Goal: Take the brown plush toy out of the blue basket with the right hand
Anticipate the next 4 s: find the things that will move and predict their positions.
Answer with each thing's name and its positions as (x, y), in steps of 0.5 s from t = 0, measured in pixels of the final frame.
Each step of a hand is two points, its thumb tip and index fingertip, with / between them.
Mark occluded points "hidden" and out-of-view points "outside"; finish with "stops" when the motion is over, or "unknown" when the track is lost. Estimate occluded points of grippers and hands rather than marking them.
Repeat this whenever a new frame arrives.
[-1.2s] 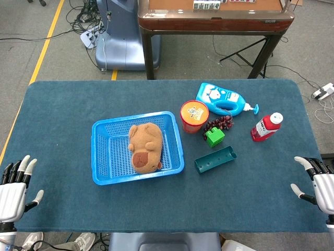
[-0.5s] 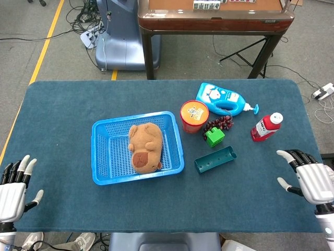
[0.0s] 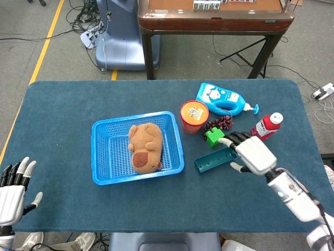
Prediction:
brown capybara plush toy: (146, 148) (146, 148) (146, 148) (145, 148) (141, 143) (166, 134) (212, 143) (240, 150) (240, 143)
left robot hand: (41, 193)/(35, 162) (37, 195)/(29, 164) (31, 197)/(22, 165) (28, 198)/(18, 167) (26, 198)/(15, 167) (30, 196)/(20, 164) (33, 195)/(24, 163) (35, 195)/(27, 163) (35, 195)/(27, 164)
right robot hand: (231, 164)/(219, 140) (183, 156)/(161, 133) (156, 152)/(136, 134) (147, 151)/(133, 138) (144, 146)/(130, 133) (178, 143)/(162, 121) (227, 155)/(213, 129) (255, 163)/(244, 136) (253, 155)/(245, 125)

